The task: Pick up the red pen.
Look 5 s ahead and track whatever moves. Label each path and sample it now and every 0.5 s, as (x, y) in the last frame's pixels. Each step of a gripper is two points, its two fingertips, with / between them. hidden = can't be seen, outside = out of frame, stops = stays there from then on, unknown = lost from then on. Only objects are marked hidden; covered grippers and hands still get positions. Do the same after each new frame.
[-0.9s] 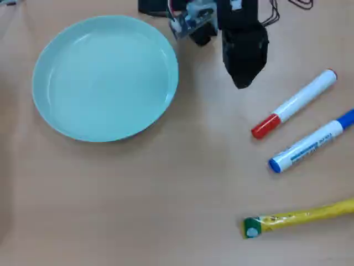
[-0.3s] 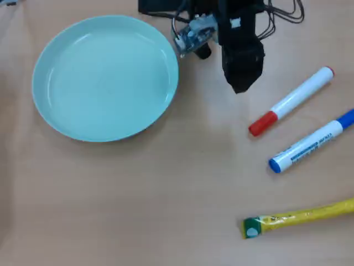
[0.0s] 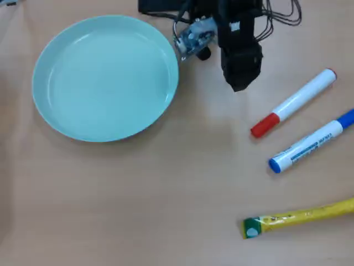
white marker with red cap: (294, 103) (291, 101) (292, 103) (292, 103) (294, 105) (293, 103) (309, 108) (299, 99) (289, 91) (278, 85) (267, 72)
black robot gripper: (237, 88)/(238, 91) (268, 72)/(283, 83) (273, 60)/(313, 84) (289, 77)/(322, 106) (295, 96)/(322, 129) (294, 100)/(316, 132) (304, 105)/(311, 116) (295, 97)/(301, 108) (285, 90)/(290, 102) (272, 90)/(275, 104) (261, 83)/(262, 96)

